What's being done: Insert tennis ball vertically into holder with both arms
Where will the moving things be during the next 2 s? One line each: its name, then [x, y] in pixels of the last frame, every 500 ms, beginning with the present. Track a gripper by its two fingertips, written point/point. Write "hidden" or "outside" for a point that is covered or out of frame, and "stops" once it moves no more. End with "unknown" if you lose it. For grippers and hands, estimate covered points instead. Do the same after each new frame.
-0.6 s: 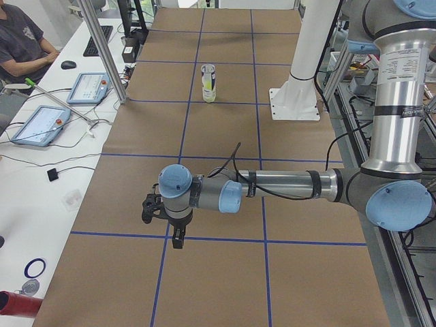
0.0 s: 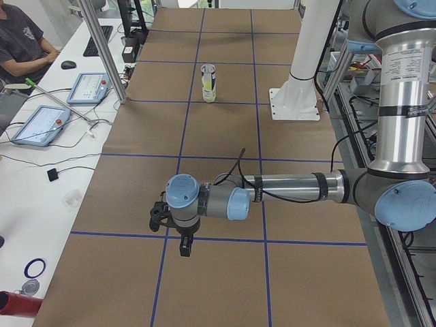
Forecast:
robot's left gripper: [188, 251]/[192, 226] [186, 248]/[189, 223] [183, 244]/[187, 219] [177, 236]/[183, 212] [178, 237]/[183, 213]

